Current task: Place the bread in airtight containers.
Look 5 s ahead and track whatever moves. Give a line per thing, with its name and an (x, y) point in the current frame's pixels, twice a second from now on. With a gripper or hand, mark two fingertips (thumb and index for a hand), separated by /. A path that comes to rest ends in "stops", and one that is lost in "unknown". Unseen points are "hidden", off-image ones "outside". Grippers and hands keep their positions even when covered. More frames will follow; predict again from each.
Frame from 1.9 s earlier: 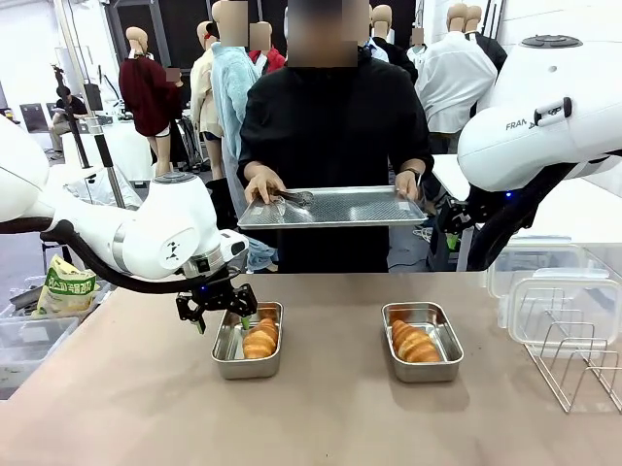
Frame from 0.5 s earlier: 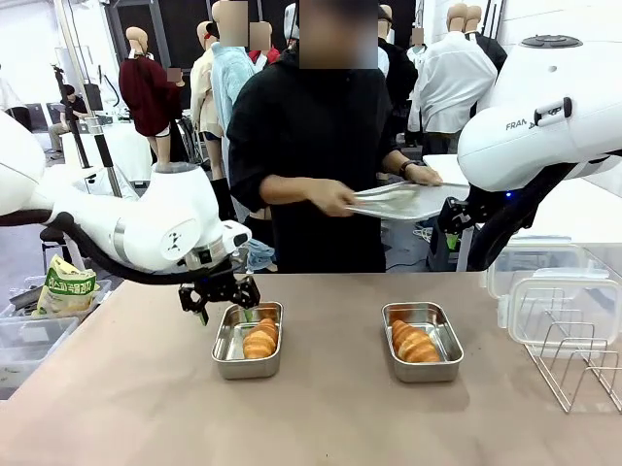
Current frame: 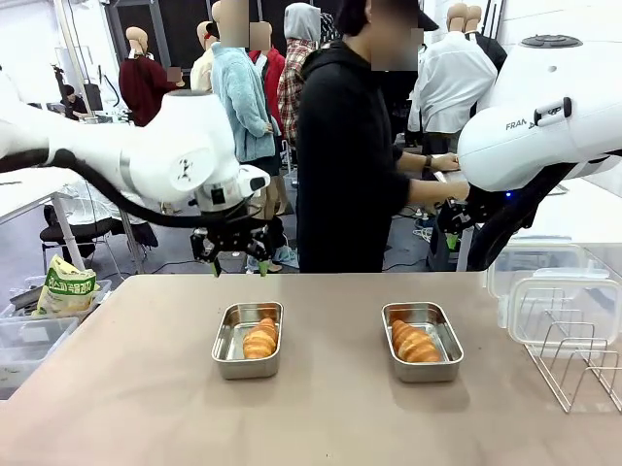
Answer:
metal baking tray: (503, 189) (515, 197) (522, 202) stops
metal tongs: (476, 190) (507, 201) (526, 208) stops
hand on the left: (466, 185)/(470, 196) (468, 191)/(472, 202) (423, 216)/(424, 227) (309, 269)/(302, 283) (295, 270)/(289, 284) (288, 271)/(282, 284) (281, 270)/(277, 283) stops
hand on the right: (455, 167)/(466, 169) outside outside (397, 260)/(394, 270) (403, 266)/(405, 278) (406, 268)/(412, 282) (394, 268)/(398, 281) stops
robot's right gripper: (500, 244)/(452, 245) (500, 244)/(452, 245) (500, 244)/(452, 245) (500, 244)/(452, 245) (500, 244)/(452, 245) (500, 244)/(452, 245) (501, 240)/(454, 242) (528, 214)/(500, 220) (549, 213)/(553, 231) (547, 243)/(564, 265) (551, 252)/(570, 272)

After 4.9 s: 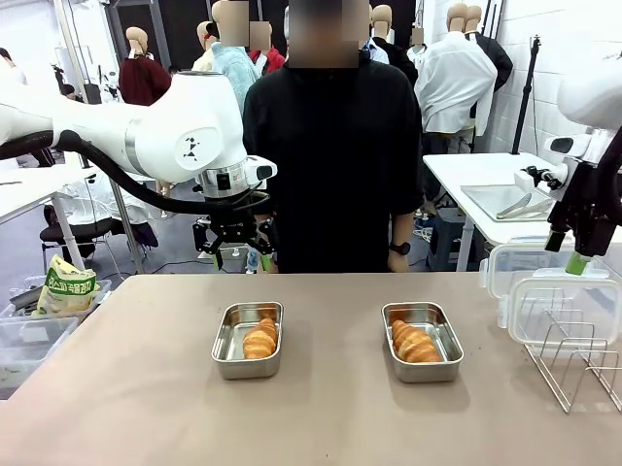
clear plastic lid: (565, 312) (565, 312) (565, 312) (565, 312) (565, 312) (568, 312) (571, 309) (584, 273) (552, 205) (495, 170) (444, 163)
robot's right gripper: (552, 252)/(571, 273) (552, 270)/(580, 291) (556, 261)/(583, 285) (555, 282)/(581, 306) (554, 289)/(575, 309) (560, 299)/(567, 306) (564, 302)/(566, 305) (586, 257)/(589, 259) (557, 193)/(559, 196) (448, 121)/(450, 124) (415, 158)/(417, 162)

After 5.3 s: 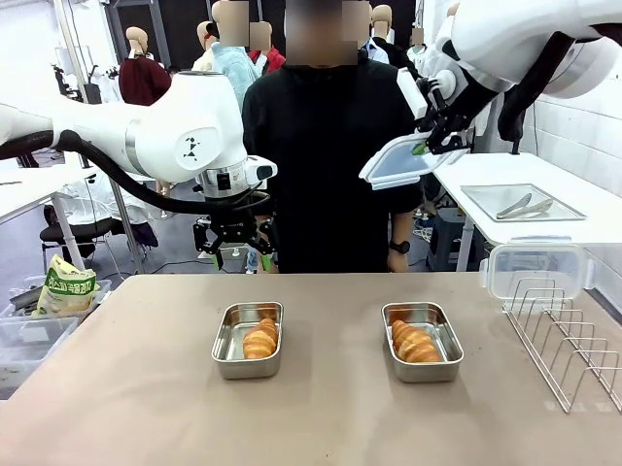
clear plastic lid: (414, 158) (414, 155) (414, 155) (414, 155) (414, 155) (414, 155) (412, 155) (408, 156) (406, 155) (406, 161) (403, 173)
hand on the left: (276, 269)/(272, 282) (279, 268)/(275, 282) (342, 152)/(339, 162) (380, 141)/(380, 161) (381, 140)/(380, 161) (381, 140)/(380, 161) (379, 141)/(379, 162) (375, 143)/(375, 164) (376, 143)/(375, 164) (377, 149)/(376, 170) (374, 163)/(376, 189)
hand on the right: (389, 268)/(393, 280) (390, 266)/(395, 279) (470, 138)/(488, 142) (459, 139)/(449, 159) (459, 139)/(448, 159) (459, 139)/(447, 159) (457, 139)/(443, 160) (452, 140)/(436, 161) (448, 140)/(432, 163) (447, 145)/(431, 167) (443, 158)/(425, 181)
robot's right gripper: (413, 149)/(415, 152) (414, 146)/(416, 150) (414, 146)/(416, 150) (414, 146)/(416, 150) (414, 146)/(416, 150) (414, 146)/(416, 150) (412, 143)/(416, 150) (409, 129)/(423, 156) (409, 129)/(431, 165) stops

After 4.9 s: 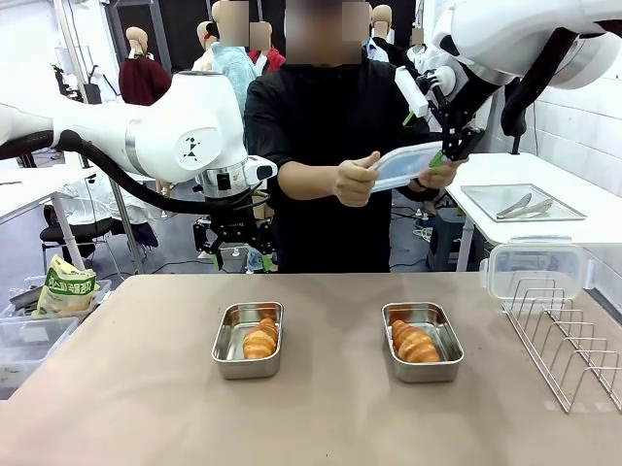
clear plastic lid: (405, 166) (405, 226) (423, 323) (423, 329) stops
hand on the left: (378, 153)/(377, 175) (376, 222)/(377, 253) (398, 319)/(385, 343) (395, 326)/(383, 345) (417, 335)/(404, 348) (397, 308)/(390, 330) (300, 254)/(293, 271) (261, 258)/(250, 273) (270, 264)/(263, 278) (274, 268)/(271, 282) (271, 268)/(268, 282)
hand on the right: (446, 149)/(430, 171) (438, 217)/(432, 237) (446, 317)/(468, 326) (444, 322)/(461, 336) (420, 313)/(435, 329) (411, 291)/(423, 306) (407, 270)/(414, 279) (403, 269)/(409, 280) (396, 270)/(401, 281) (390, 270)/(395, 281) (385, 269)/(390, 281)
robot's right gripper: (408, 127)/(431, 164) (408, 127)/(431, 164) (408, 127)/(431, 164) (408, 127)/(431, 164) (408, 127)/(431, 164) (408, 127)/(431, 164) (408, 127)/(431, 164) (408, 127)/(431, 164) (408, 127)/(431, 164) (423, 131)/(447, 167) (493, 167)/(521, 193)

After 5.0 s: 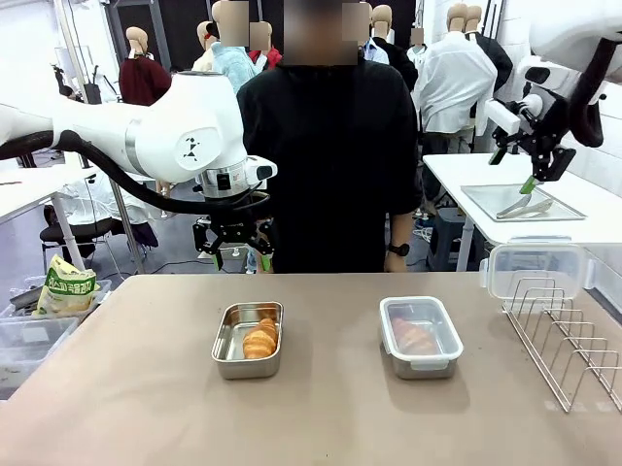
clear plastic lid: (537, 272) (537, 272) (537, 272) (537, 272) (537, 272) (537, 272) (538, 272) (539, 273) (541, 250) (544, 227) (527, 201)
robot's right gripper: (493, 167)/(521, 193) (503, 204)/(528, 224) (525, 211)/(551, 227) (519, 213)/(545, 230) (521, 231)/(544, 247) (526, 240)/(549, 256) (525, 250)/(546, 265) (529, 260)/(538, 266) (534, 262)/(536, 263) (540, 241)/(542, 243) (526, 182)/(529, 184)

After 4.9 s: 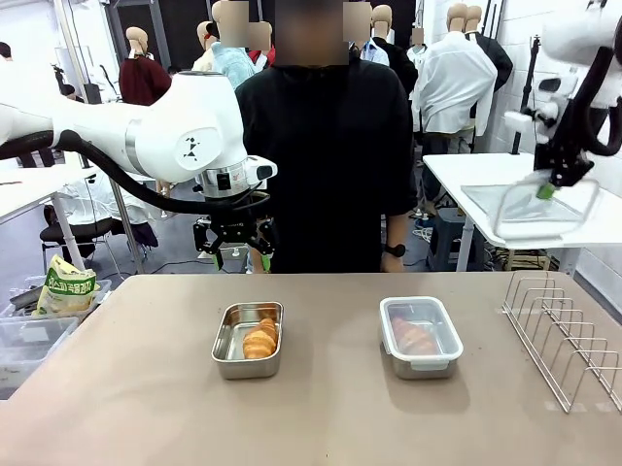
clear plastic lid: (545, 209) (455, 169) (401, 146) (400, 148) (401, 147) (402, 144) (404, 142) stops
hand on the left: (269, 268)/(266, 282) (270, 268)/(268, 282) (272, 268)/(269, 282) (281, 265)/(277, 279) (335, 198)/(344, 220) (384, 135)/(396, 162) (389, 136)/(392, 158) stops
hand on the right: (382, 270)/(387, 282) (382, 269)/(387, 281) (383, 268)/(388, 280) (382, 260)/(386, 273) (404, 193)/(398, 208) (427, 134)/(411, 150) (427, 130)/(409, 147) (429, 128)/(409, 147) stops
robot's right gripper: (537, 196)/(540, 198) (442, 138)/(445, 141) (409, 141)/(412, 144) (408, 138)/(411, 141) (408, 138)/(411, 141) (408, 137)/(411, 141) (408, 137)/(411, 140) (407, 136)/(411, 140) (404, 127)/(424, 146) (401, 121)/(433, 150) (401, 123)/(433, 151)

